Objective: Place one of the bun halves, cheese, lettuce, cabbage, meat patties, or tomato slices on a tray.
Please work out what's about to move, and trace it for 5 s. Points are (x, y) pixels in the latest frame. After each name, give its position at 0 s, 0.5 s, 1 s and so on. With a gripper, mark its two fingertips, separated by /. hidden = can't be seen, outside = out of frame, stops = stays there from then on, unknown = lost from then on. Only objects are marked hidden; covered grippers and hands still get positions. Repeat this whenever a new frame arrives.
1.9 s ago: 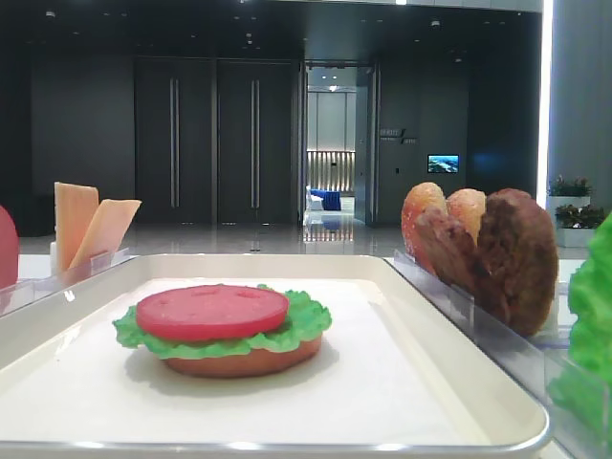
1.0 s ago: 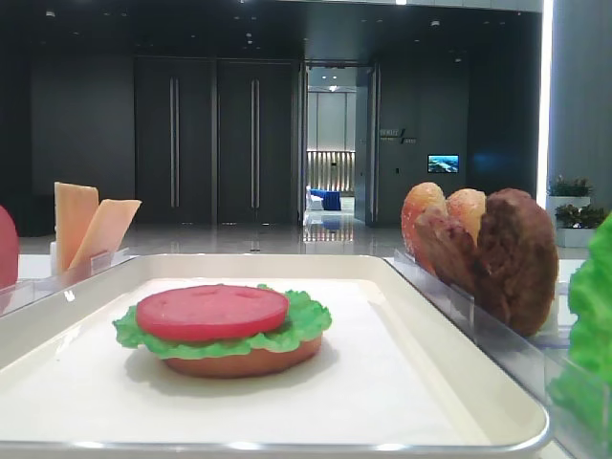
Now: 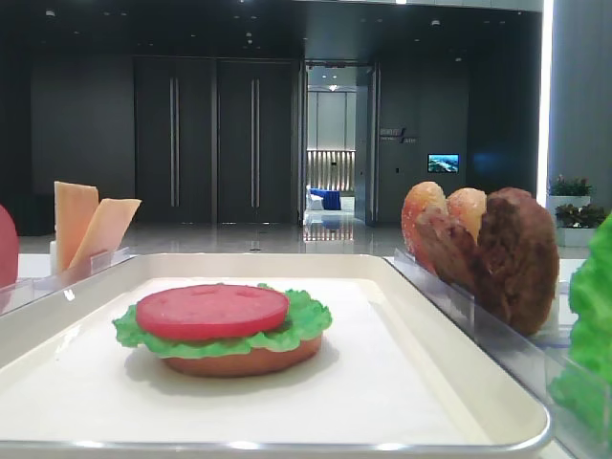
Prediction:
brown meat patty: (463, 269) (463, 269) (463, 269) (463, 269) (463, 269) (463, 269) (472, 265) (433, 200) (363, 145) (148, 66) (137, 143)
robot's right gripper: outside outside (476, 68)/(536, 75) (370, 148)/(434, 152) (371, 207)/(432, 206) (396, 211)/(455, 208) (436, 249)/(453, 246) (409, 177)/(424, 176) (318, 108)/(335, 112) (116, 6)/(134, 24) (112, 76)/(130, 92)

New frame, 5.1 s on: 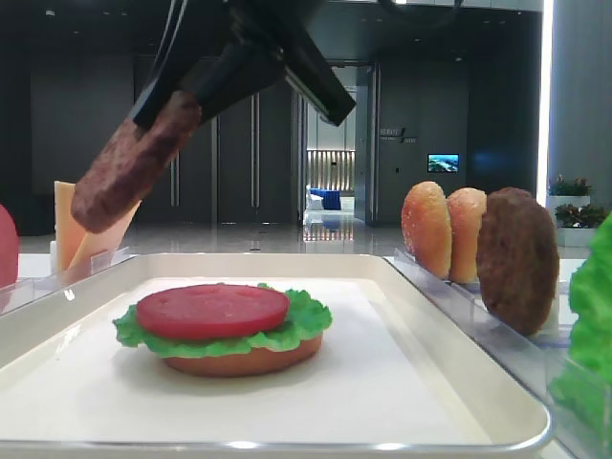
brown meat patty: (136, 163) (176, 225) (189, 230) (181, 267) (176, 266) (175, 253) (195, 244) (201, 247) (212, 263) (224, 280) (230, 291)
robot's right gripper: (112, 107)/(130, 122) (148, 174)/(165, 185) (165, 177)/(181, 188) (159, 219)/(177, 229) (143, 209)/(162, 221) (153, 193)/(170, 206) (176, 192)/(192, 204) (181, 193)/(197, 204) (223, 175)/(296, 224) (230, 118)/(304, 174) outside/(333, 22)

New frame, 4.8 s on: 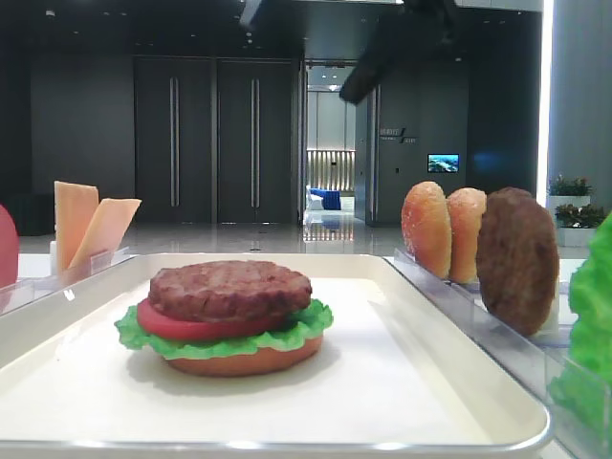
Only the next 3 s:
robot's right gripper: (245, 3)/(317, 67) (358, 29)/(432, 56) (431, 52)/(501, 65) outside outside stops

